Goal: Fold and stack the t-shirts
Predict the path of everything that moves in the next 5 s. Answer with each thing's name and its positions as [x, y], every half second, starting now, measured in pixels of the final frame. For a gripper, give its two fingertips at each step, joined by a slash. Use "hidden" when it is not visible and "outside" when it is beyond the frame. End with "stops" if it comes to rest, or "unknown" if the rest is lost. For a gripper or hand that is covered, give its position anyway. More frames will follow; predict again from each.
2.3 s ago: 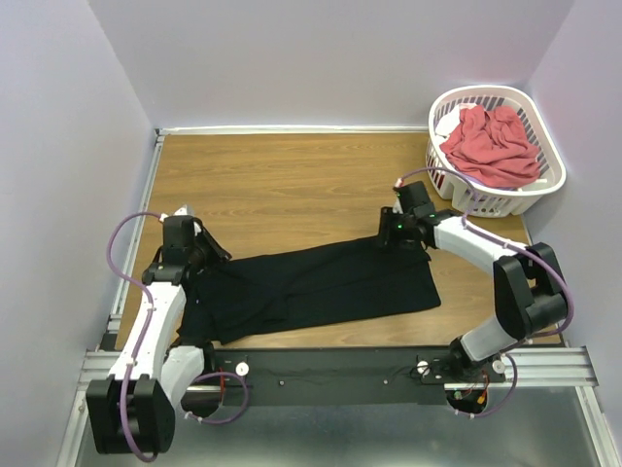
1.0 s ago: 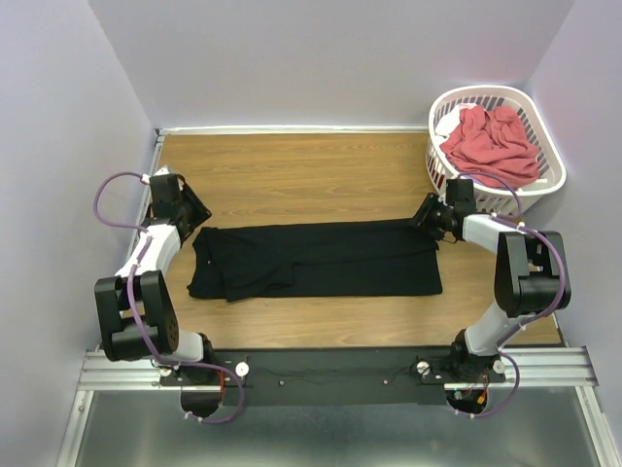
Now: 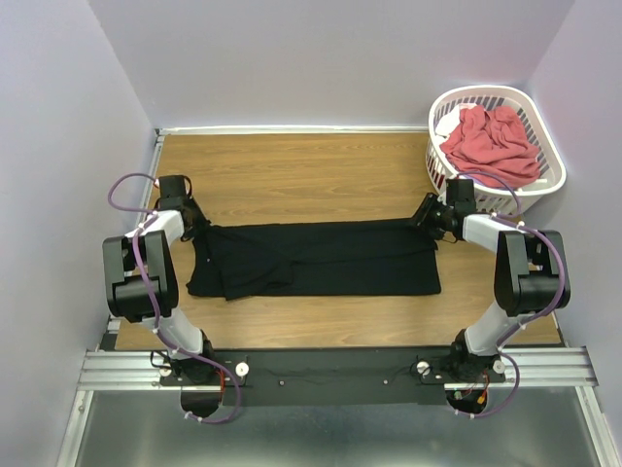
black t-shirt: [314, 258] [313, 257] [312, 256] [310, 254] [311, 247] [312, 241] [313, 235] stops
robot's left gripper: [204, 229]/[204, 229] [196, 225]/[199, 223] [187, 213]/[202, 203] [208, 238]/[223, 229] [217, 213]/[230, 205] [222, 247]/[236, 238] [233, 267]/[246, 256] [232, 273]/[246, 262] [233, 280]/[247, 270] [239, 285]/[249, 278] [243, 286]/[250, 281]
robot's right gripper: [407, 224]/[419, 231] [405, 223]/[417, 230] [360, 225]/[373, 228] [345, 233]/[356, 236] [344, 206]/[356, 207] [308, 227]/[318, 228] [296, 253]/[304, 254] [298, 258]/[299, 258] stops

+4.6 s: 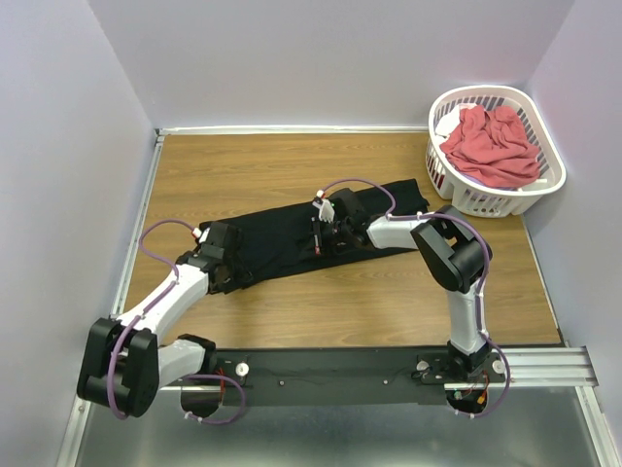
robot's left gripper: [239, 286]/[250, 279] [244, 285]/[248, 282] [249, 282]/[249, 282] [255, 284]/[255, 283] [260, 285]/[261, 285] [264, 290]/[264, 289] [239, 271]/[239, 271] [234, 255]/[235, 255] stops
robot's right gripper: [299, 259]/[299, 259] [299, 259]/[299, 259] [299, 259]/[299, 259] [303, 258]/[303, 258] [306, 249]/[306, 249] [307, 248]/[307, 248] [300, 241]/[300, 241] [292, 238]/[298, 237] [297, 225]/[307, 221] [298, 260]/[312, 241] [292, 259]/[304, 236]

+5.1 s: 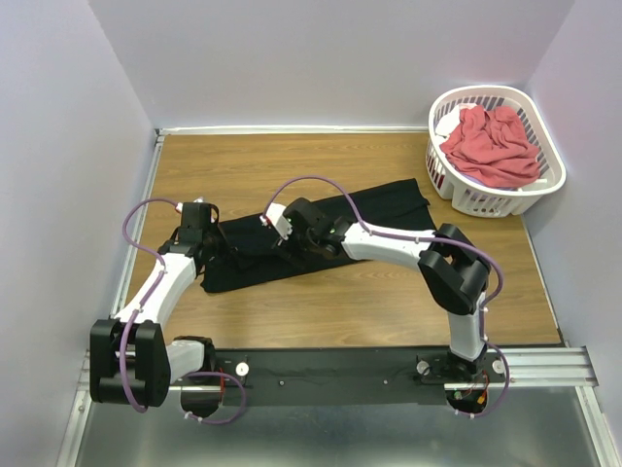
robot's right gripper: [291, 259]/[304, 236] [289, 258]/[300, 236] [288, 244]/[301, 222] [286, 238]/[299, 217] [289, 231]/[303, 212] [284, 216]/[297, 204] [288, 234]/[289, 232] [300, 224]/[301, 223] [303, 226]/[306, 226] [289, 237]/[293, 237] [290, 239]/[294, 238]

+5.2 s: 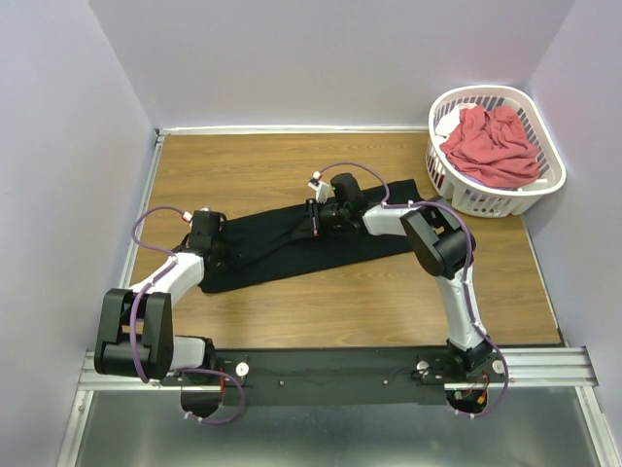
black t-shirt: [315, 236] [315, 236] [315, 236] [315, 236] [313, 250] [311, 260] [311, 260] [311, 254] [325, 230] [330, 222] [330, 222]
robot's left gripper: [235, 261]/[235, 261] [234, 261]/[234, 261] [227, 256]/[233, 253] [226, 268]/[231, 264] [225, 212]/[231, 209] [245, 170]/[254, 167] [194, 164]/[222, 154] [191, 209]/[225, 198] [197, 209]/[230, 199] [222, 217]/[252, 211] [259, 255]/[287, 252]
robot's right gripper: [291, 238]/[292, 238] [303, 239]/[303, 239] [309, 227]/[317, 225] [357, 237]/[374, 235] [333, 282]/[350, 275] [293, 285]/[310, 276] [280, 198]/[292, 194] [267, 199]/[277, 197] [307, 166]/[317, 169] [322, 161]/[336, 163] [364, 244]/[379, 247]

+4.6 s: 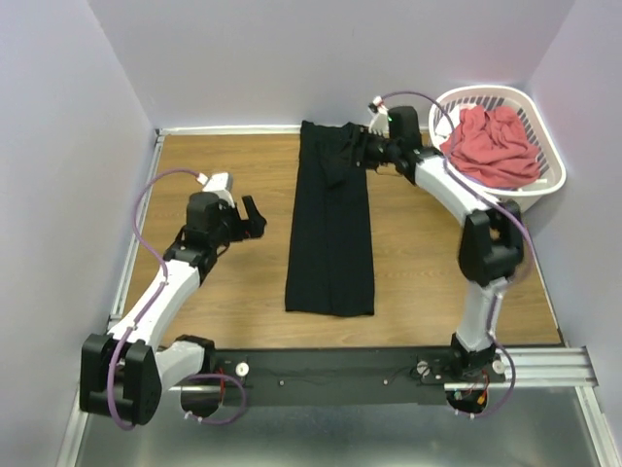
robot's left gripper: [237, 224]/[266, 220] [264, 261]/[292, 259] [275, 288]/[301, 286] [278, 293]/[303, 292] [314, 290]/[336, 291] [331, 304]/[343, 305] [337, 304]/[337, 304] [335, 302]/[336, 302] [328, 308]/[328, 308] stops
robot's right gripper: [332, 162]/[347, 164] [371, 271]/[386, 275] [369, 299]/[381, 303] [366, 304]/[374, 307] [366, 300]/[378, 305] [368, 301]/[380, 305] [368, 301]/[380, 305] [368, 301]/[380, 305] [367, 299]/[378, 303] [358, 302]/[361, 304] [364, 319]/[366, 320]

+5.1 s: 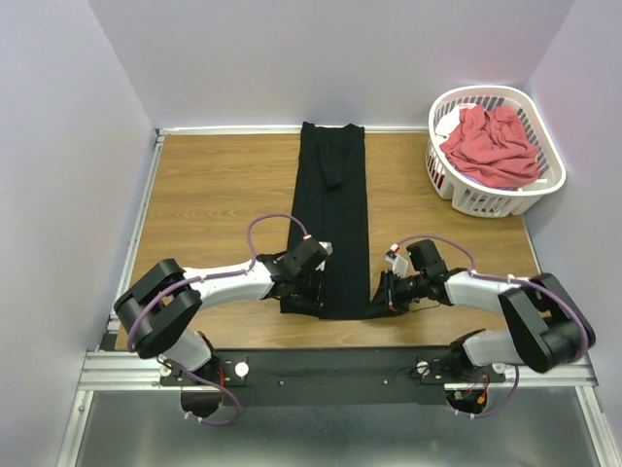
black t-shirt: [329, 224] [329, 224] [329, 224] [329, 224] [330, 224] [330, 227] [325, 233] [324, 216] [323, 207] stops
robot's left gripper: [321, 308]/[327, 309] [295, 286]/[320, 285] [276, 299]/[296, 297] [283, 298]/[295, 297] [279, 305]/[290, 304] [291, 319]/[291, 319] [288, 291]/[288, 291] [282, 234]/[282, 234] [280, 214]/[280, 214] [282, 210]/[282, 210] [272, 205]/[287, 202]
robot's right gripper: [365, 314]/[368, 316] [373, 301]/[384, 304] [360, 309]/[371, 312] [364, 310]/[367, 311] [365, 309]/[368, 310] [368, 318]/[368, 318] [366, 287]/[366, 287] [366, 227]/[366, 227] [364, 205]/[364, 205] [364, 210]/[364, 210] [357, 205]/[369, 203]

